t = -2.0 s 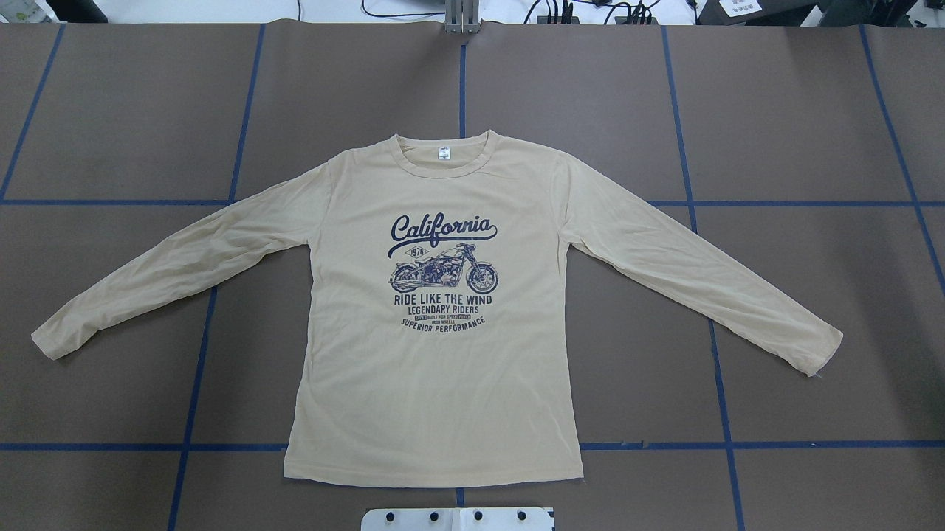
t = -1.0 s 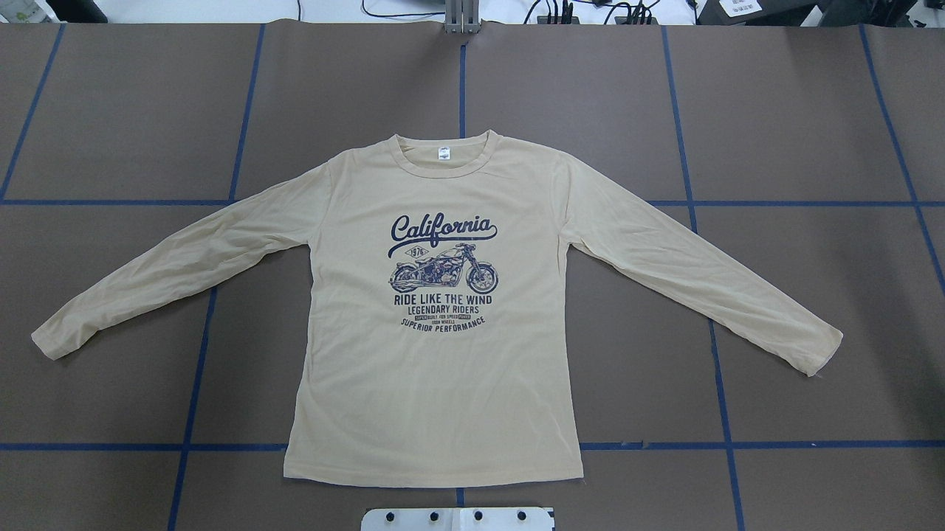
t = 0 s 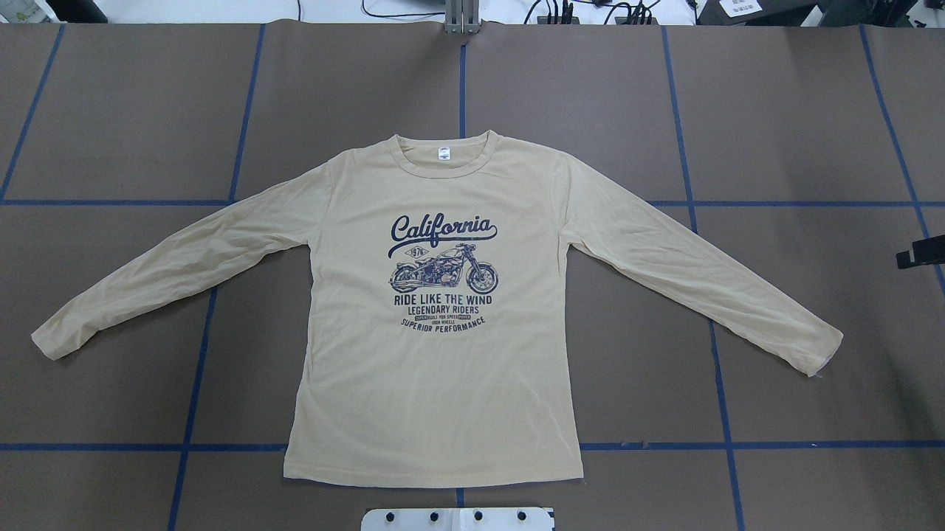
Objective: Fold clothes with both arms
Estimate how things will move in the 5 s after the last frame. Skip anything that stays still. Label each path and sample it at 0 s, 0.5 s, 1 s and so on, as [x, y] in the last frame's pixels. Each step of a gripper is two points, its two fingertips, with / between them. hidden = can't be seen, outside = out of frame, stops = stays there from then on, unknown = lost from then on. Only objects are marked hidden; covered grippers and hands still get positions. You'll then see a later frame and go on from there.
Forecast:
cream long-sleeve shirt: [437, 304] [437, 304] [437, 304] [437, 304] [437, 304] [437, 304] [437, 304] [435, 304] [429, 303] [424, 301] [413, 299]
robot's right gripper: [901, 261]/outside [837, 291]/[894, 294] [816, 312]/[860, 314] [826, 319]/[855, 320] [825, 327]/[846, 328] [823, 332]/[844, 332] [824, 335]/[841, 335] [819, 334]/[820, 334] [774, 279]/[774, 279] [677, 193]/[678, 193] [559, 111]/[559, 112]

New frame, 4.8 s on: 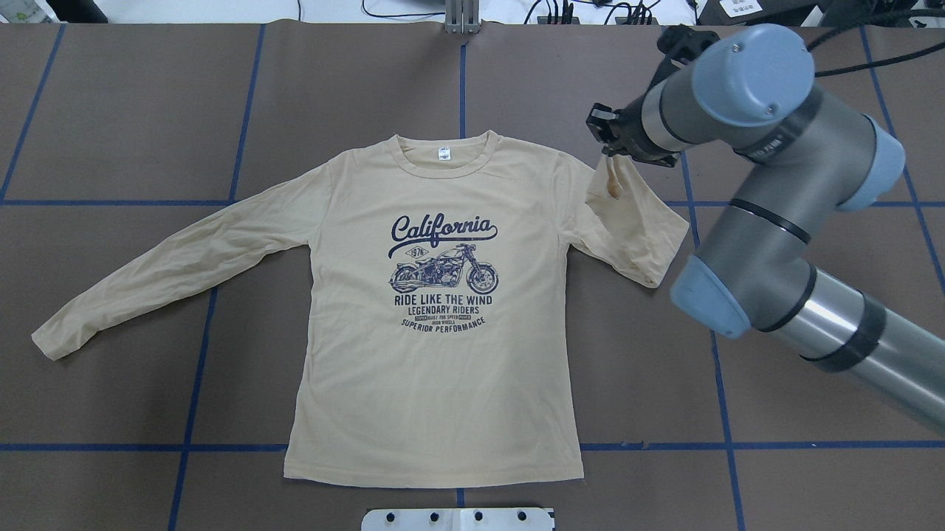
cream long-sleeve shirt: [419, 299] [405, 299] [400, 307] stops
robot's left gripper: outside outside outside outside outside outside outside outside/[31, 296] [18, 292]/[50, 331] [26, 308]/[58, 348] [38, 323]/[64, 358]
robot's right gripper: [606, 147]/[607, 148] [479, 77]/[480, 77] [338, 108]/[339, 108] [272, 96]/[309, 114] [323, 53]/[383, 82] [498, 96]/[557, 108] [662, 137]/[721, 133] [786, 188]/[842, 176] [821, 208]/[875, 196] stops

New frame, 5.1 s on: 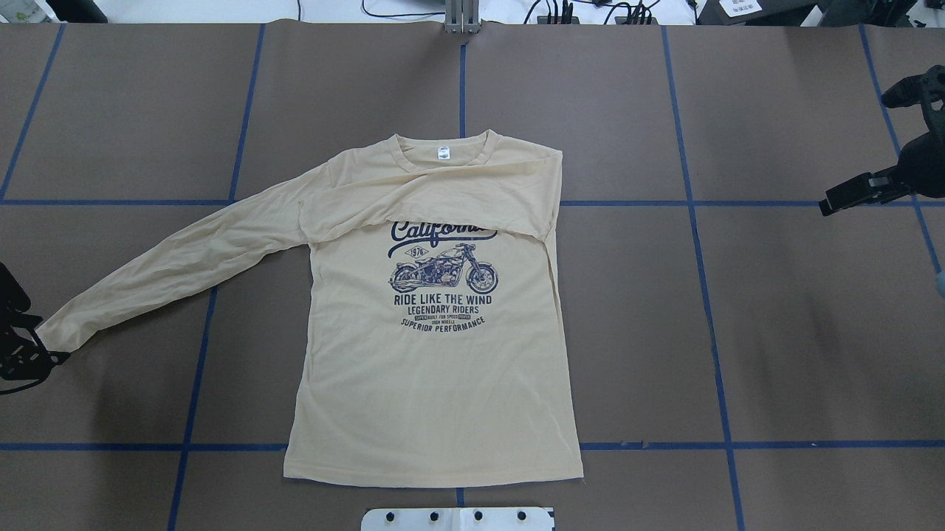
cream long-sleeve shirt: [400, 310] [401, 310] [401, 310] [403, 310] [413, 310] [422, 310] [429, 311] stops
robot's left gripper: [39, 324]/[65, 359] [48, 336]/[64, 359] [55, 344]/[58, 347] [73, 327]/[74, 328] [137, 256]/[137, 256] [252, 180]/[252, 181] [413, 133]/[414, 134] [520, 177]/[521, 177] [550, 187]/[590, 188] [509, 193]/[568, 203] [396, 229]/[451, 249]
robot's right gripper: [823, 209]/[877, 198] [824, 209]/[877, 198] [823, 209]/[877, 197] [823, 208]/[877, 197] [823, 208]/[877, 197] [822, 207]/[876, 196] [820, 205]/[874, 195] [819, 204]/[874, 195] [817, 203]/[872, 193] [814, 199]/[869, 191] [783, 204]/[839, 201]

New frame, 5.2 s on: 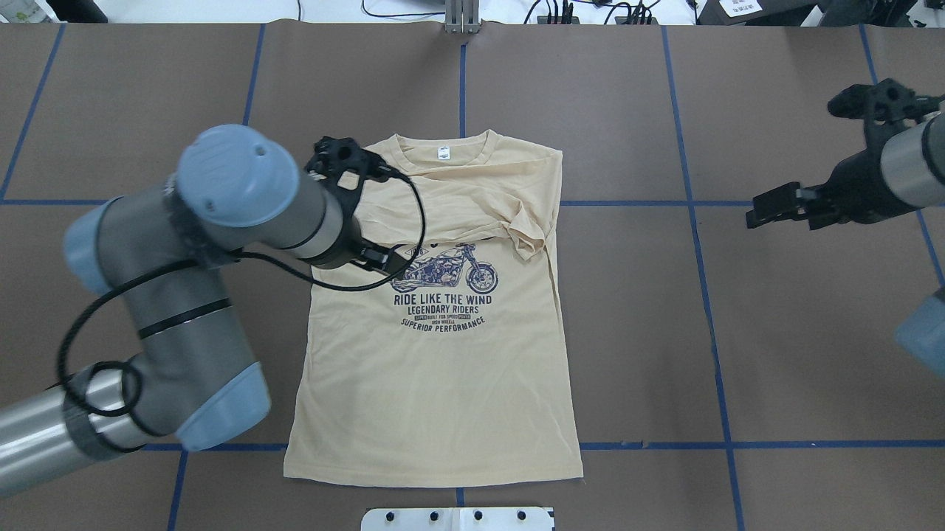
robot's left gripper: [346, 247]/[400, 268] [252, 294]/[308, 312] [232, 379]/[285, 388] [257, 431]/[296, 435] [274, 446]/[296, 449] [278, 448]/[294, 449] [281, 454]/[297, 455] [283, 464]/[299, 465] [288, 467]/[296, 467] [293, 468]/[294, 469] [299, 472]/[300, 472]
robot's right gripper: [751, 221]/[808, 221] [658, 295]/[718, 305] [619, 360]/[680, 370] [616, 368]/[678, 378] [616, 369]/[677, 379] [615, 370]/[677, 380] [616, 371]/[677, 381] [615, 373]/[676, 383] [613, 376]/[675, 386] [607, 390]/[668, 401] [585, 439]/[644, 451]

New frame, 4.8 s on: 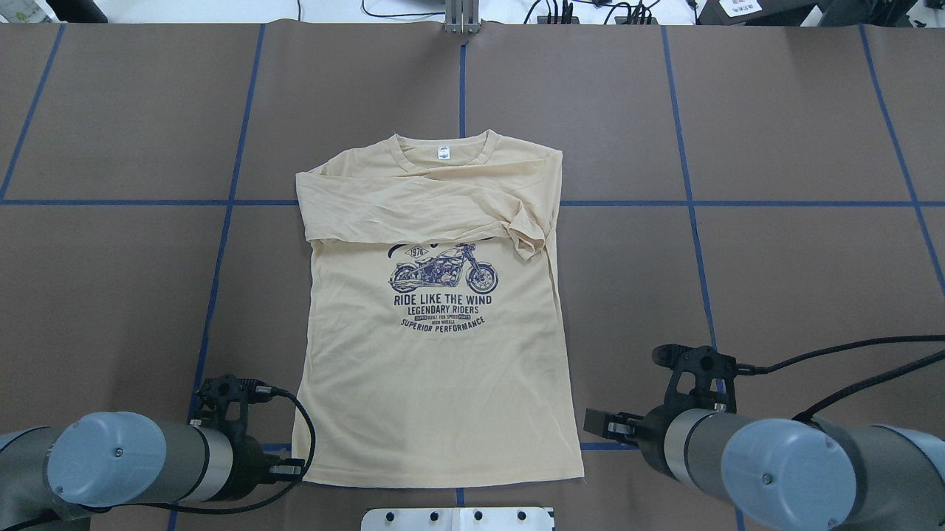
robot's left gripper: [295, 470]/[296, 470] [303, 475]/[303, 475] [304, 477]/[305, 477] [305, 479]/[306, 479] stops
robot's right gripper: [596, 418]/[657, 429] [577, 452]/[619, 460] [584, 464]/[604, 468] [580, 472]/[602, 476] [569, 474]/[587, 477] [571, 465]/[586, 468] stops

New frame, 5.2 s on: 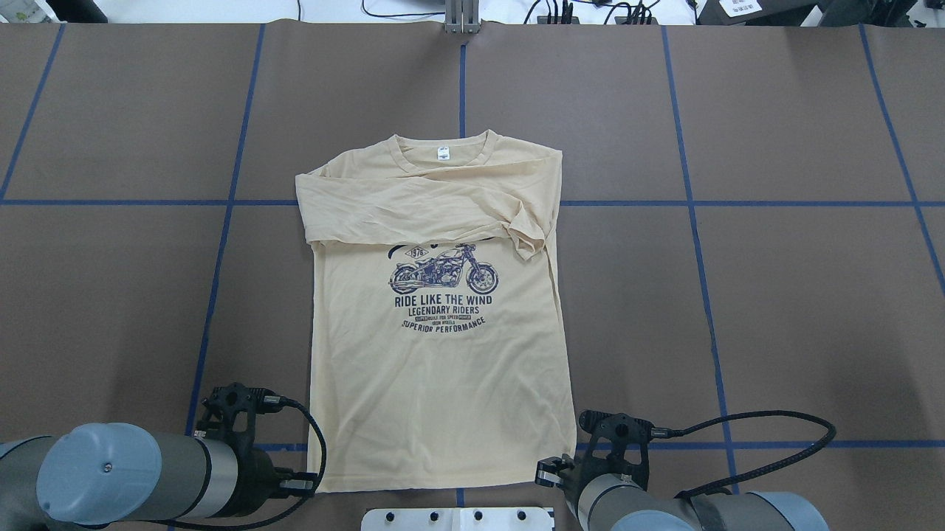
cream long-sleeve shirt: [437, 314] [438, 338] [439, 363] [440, 385] [435, 372] [426, 335] [423, 325] stops
robot's left gripper: [311, 483]/[312, 483] [312, 484]/[313, 484] [306, 503]/[307, 503] outside [297, 473]/[298, 473] [303, 333]/[304, 333] [294, 297]/[295, 297] [296, 278]/[297, 278] [296, 267]/[296, 267] [284, 254]/[285, 254] [265, 253]/[295, 260]
robot's right gripper: [563, 460]/[575, 462] [565, 456]/[566, 456] [581, 423]/[583, 424] [629, 477]/[632, 478] [569, 395]/[572, 396] [546, 262]/[548, 263] [520, 213]/[522, 214] [512, 213]/[513, 214] [523, 207]/[524, 208] [535, 197]/[537, 198] [526, 193]/[553, 204]

